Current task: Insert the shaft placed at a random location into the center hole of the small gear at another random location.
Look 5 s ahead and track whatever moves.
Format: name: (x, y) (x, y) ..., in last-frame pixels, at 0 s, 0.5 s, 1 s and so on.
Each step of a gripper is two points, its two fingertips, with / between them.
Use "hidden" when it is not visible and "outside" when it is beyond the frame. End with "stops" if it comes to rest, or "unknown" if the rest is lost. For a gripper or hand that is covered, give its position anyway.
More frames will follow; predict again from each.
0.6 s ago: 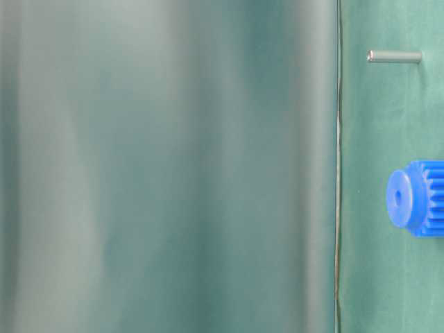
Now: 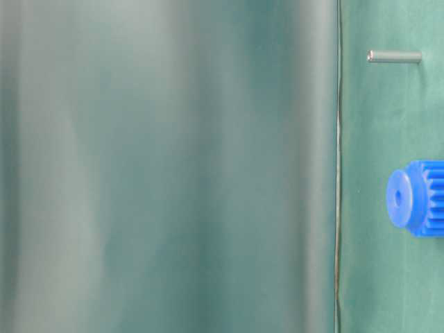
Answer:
silver metal shaft: (394, 57) (394, 57) (394, 57) (394, 57) (366, 55) (325, 53) (325, 86) (325, 164) (331, 195) (363, 196) (371, 195)
black robot gripper: outside outside outside (372, 67)/(368, 63) (342, 65)/(340, 63) (299, 64)/(296, 62) (298, 98)/(295, 96) (294, 178)/(291, 176) (300, 208)/(297, 206) (333, 209)/(330, 207) (341, 210)/(339, 207)

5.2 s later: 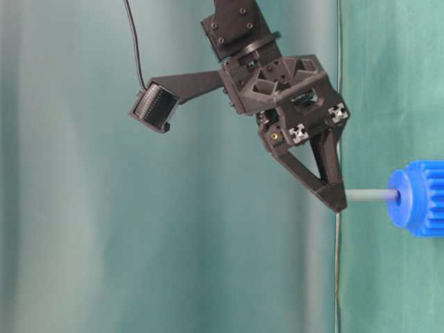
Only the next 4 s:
silver metal shaft: (371, 195) (335, 198) (345, 199) (356, 199) (365, 199) (378, 199) (404, 197) (417, 196) (419, 196)
black robot gripper: (341, 210)/(339, 207) (303, 210)/(301, 208) (314, 211)/(311, 209) (325, 213)/(323, 211) (334, 214)/(332, 212) (348, 213)/(345, 211) (374, 211)/(371, 208) (387, 210)/(384, 207) (388, 212)/(385, 207)

